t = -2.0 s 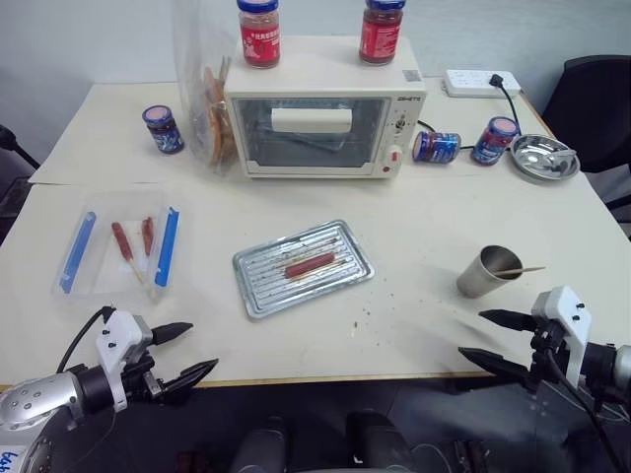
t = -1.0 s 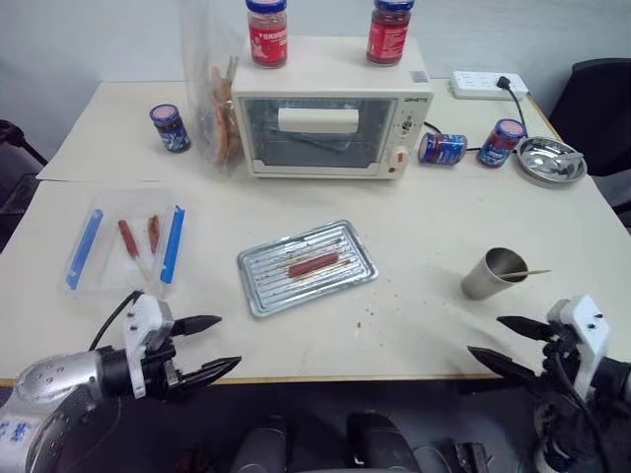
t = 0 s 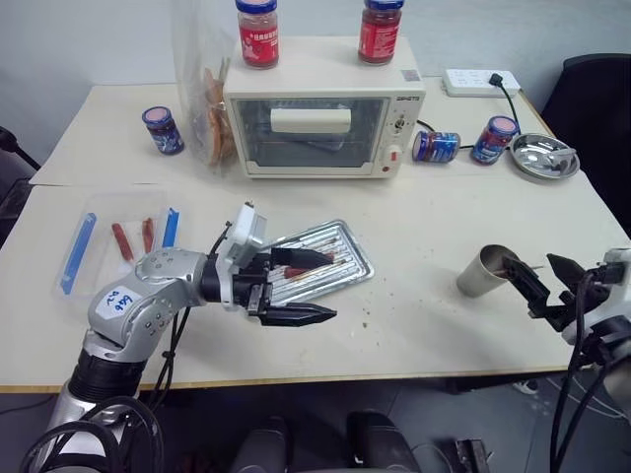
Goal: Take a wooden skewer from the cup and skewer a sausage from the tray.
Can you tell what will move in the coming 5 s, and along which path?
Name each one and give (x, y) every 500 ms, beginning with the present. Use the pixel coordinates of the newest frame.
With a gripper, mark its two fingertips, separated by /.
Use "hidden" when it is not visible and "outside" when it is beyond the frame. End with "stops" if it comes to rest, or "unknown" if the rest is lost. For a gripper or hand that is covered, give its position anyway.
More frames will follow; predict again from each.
wooden skewer: (506, 272) (505, 273) (505, 275) (505, 275) (504, 274) (497, 276) (486, 275) (488, 258) (492, 244) (456, 225) (368, 210)
steel cup: (489, 271) (489, 271) (489, 271) (489, 271) (489, 271) (481, 269) (467, 267) (466, 259) (458, 246) (462, 245) (464, 245)
left gripper: (333, 260)/(337, 313) (333, 255)/(338, 308) (333, 250)/(338, 302) (334, 245)/(339, 296) (334, 242)/(339, 291) (334, 240)/(339, 288) (335, 237)/(341, 285) (336, 234)/(344, 282) (338, 231)/(347, 279) (329, 223)/(340, 269) (315, 212)/(332, 256)
right gripper: (547, 254)/(502, 257) (540, 250)/(508, 252) (533, 245)/(515, 247) (527, 245)/(517, 246) (522, 255)/(516, 257) (514, 259)/(509, 262) (513, 251)/(509, 255) (516, 232)/(512, 237) (519, 217)/(515, 222) (486, 190)/(483, 195) (400, 167)/(398, 173)

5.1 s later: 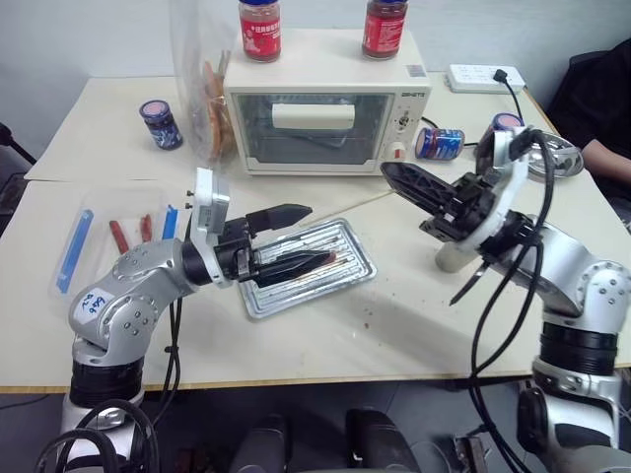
wooden skewer: (350, 207) (339, 206) (336, 204) (335, 203) (336, 205) (336, 207) (331, 207) (295, 208) (197, 243) (206, 250) (211, 250)
steel cup: (464, 245) (463, 245) (462, 244) (461, 243) (461, 243) (461, 243) (461, 243) (461, 243) (459, 242) (455, 240) (453, 239)
metal tray: (305, 267) (304, 267) (303, 267) (303, 267) (303, 267) (303, 267) (302, 267) (301, 267) (300, 268) (294, 268) (292, 266)
left gripper: (313, 210)/(330, 253) (317, 207)/(331, 233) (331, 203)/(337, 214) (334, 200)/(339, 209) (336, 199)/(340, 209) (336, 200)/(342, 210) (332, 202)/(335, 208) (293, 204)/(296, 210) (201, 238)/(204, 243) (208, 245)/(212, 250) (213, 245)/(216, 251)
right gripper: (383, 163)/(381, 169) (369, 161)/(366, 167) (365, 161)/(363, 167) (364, 161)/(362, 167) (365, 162)/(363, 168) (365, 164)/(363, 170) (368, 164)/(366, 171) (373, 171)/(373, 186) (320, 217)/(313, 250) (306, 245)/(306, 278) (301, 250)/(298, 276)

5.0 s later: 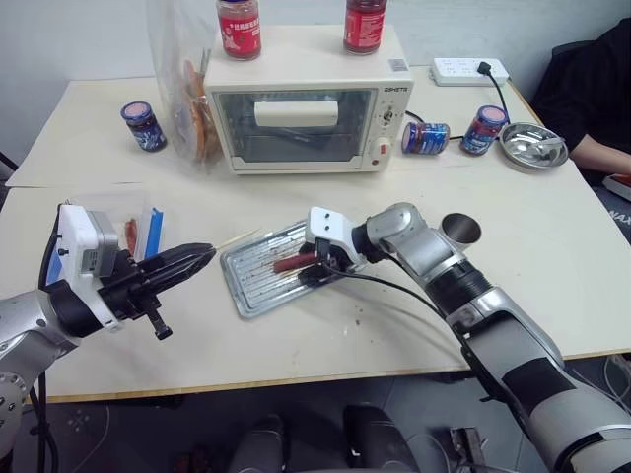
wooden skewer: (211, 250) (214, 248) (216, 245) (217, 242) (239, 258) (269, 257) (272, 258) (280, 256) (295, 255) (303, 255) (258, 251)
red sausage: (300, 261) (298, 262) (297, 264) (297, 266) (363, 251) (370, 259) (366, 253) (362, 253) (357, 254) (348, 255) (297, 243)
left gripper: (213, 245)/(216, 251) (216, 242)/(219, 248) (219, 239)/(222, 245) (219, 237)/(222, 243) (239, 253)/(240, 260) (266, 252)/(267, 260) (269, 253)/(270, 261) (277, 251)/(278, 258) (292, 251)/(293, 259) (300, 251)/(301, 259) (255, 249)/(257, 256)
right gripper: (301, 250)/(298, 276) (303, 253)/(300, 271) (305, 257)/(302, 271) (305, 260)/(303, 272) (375, 242)/(372, 258) (381, 249)/(379, 268) (379, 244)/(376, 263) (375, 244)/(372, 263) (371, 245)/(368, 265) (367, 244)/(365, 265) (359, 228)/(360, 259)

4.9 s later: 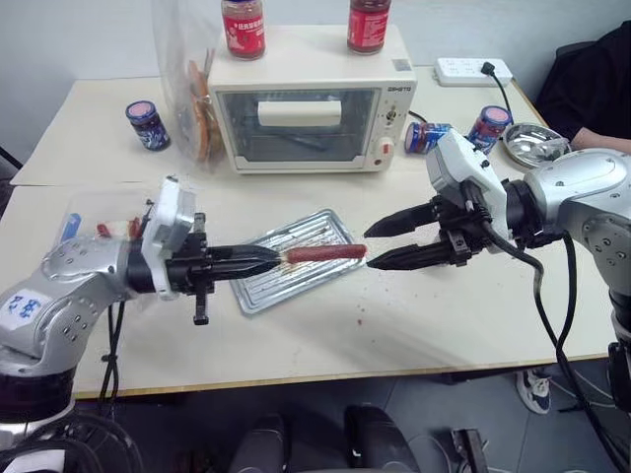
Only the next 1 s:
wooden skewer: (282, 257) (161, 227) (93, 236)
red sausage: (325, 253) (182, 204) (102, 215)
left gripper: (279, 253)/(281, 261) (157, 230)/(162, 234) (93, 236)/(98, 239)
right gripper: (364, 235)/(367, 264) (338, 202)/(333, 239) (324, 199)/(317, 236)

